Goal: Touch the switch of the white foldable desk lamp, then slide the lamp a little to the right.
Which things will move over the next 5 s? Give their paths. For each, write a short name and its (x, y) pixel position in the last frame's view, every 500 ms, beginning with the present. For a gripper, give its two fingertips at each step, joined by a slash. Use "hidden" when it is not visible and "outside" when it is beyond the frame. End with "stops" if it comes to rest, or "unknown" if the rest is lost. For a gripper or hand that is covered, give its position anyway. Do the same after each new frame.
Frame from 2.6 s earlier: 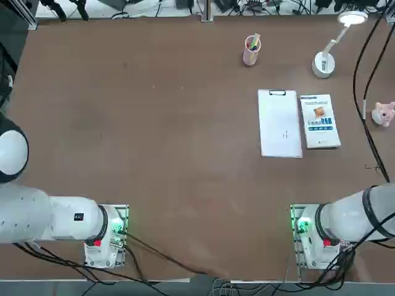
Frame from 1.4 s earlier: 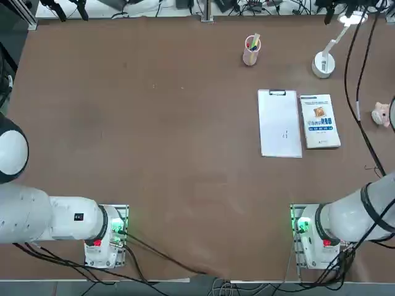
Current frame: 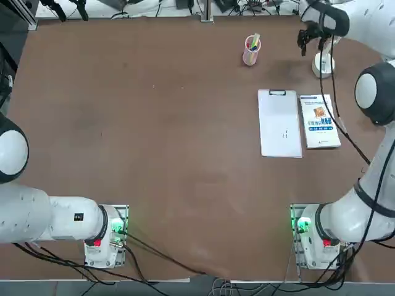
right gripper: (304, 55)/(320, 51) (305, 60)/(321, 55) (307, 64)/(321, 60) (309, 68)/(321, 63) (312, 66)/(321, 64) (315, 65)/(320, 64) (317, 66)/(320, 65) (317, 66)/(320, 66) (317, 65)/(320, 65) (317, 62)/(320, 62) (315, 46)/(319, 45)

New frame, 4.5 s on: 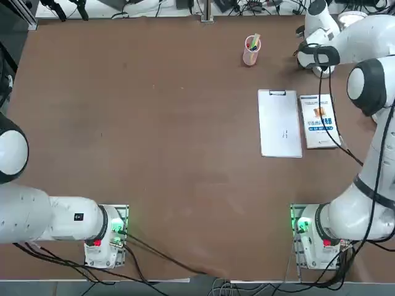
right gripper: (317, 62)/(320, 62) (315, 46)/(319, 45) (318, 39)/(324, 38) (322, 35)/(332, 33) (322, 38)/(338, 35) (324, 43)/(340, 39) (325, 48)/(341, 43) (326, 52)/(341, 47) (328, 53)/(338, 49) (330, 53)/(335, 51) (331, 51)/(336, 49)

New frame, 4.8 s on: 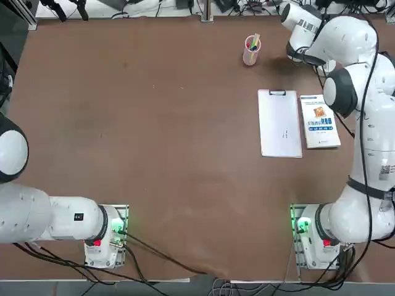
white foldable desk lamp: (337, 44) (340, 45) (347, 51) (352, 58) (352, 60) (351, 60) (352, 62) (351, 63) stops
right gripper: (331, 52)/(335, 51) (333, 51)/(337, 49) (340, 54)/(344, 52) (346, 60)/(351, 58) (347, 62)/(351, 60) (346, 60)/(351, 59) (347, 63)/(351, 61) (346, 64)/(350, 62) (345, 65)/(351, 63) (342, 66)/(354, 63) (335, 61)/(352, 57)

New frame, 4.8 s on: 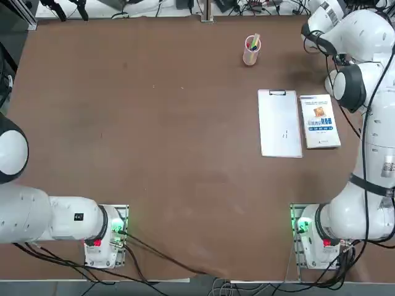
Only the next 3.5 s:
right gripper: (340, 66)/(357, 62) (330, 56)/(347, 52) (318, 43)/(335, 39) (306, 33)/(324, 28) (309, 25)/(328, 16) (312, 20)/(332, 11) (315, 16)/(335, 10) (317, 14)/(337, 9)

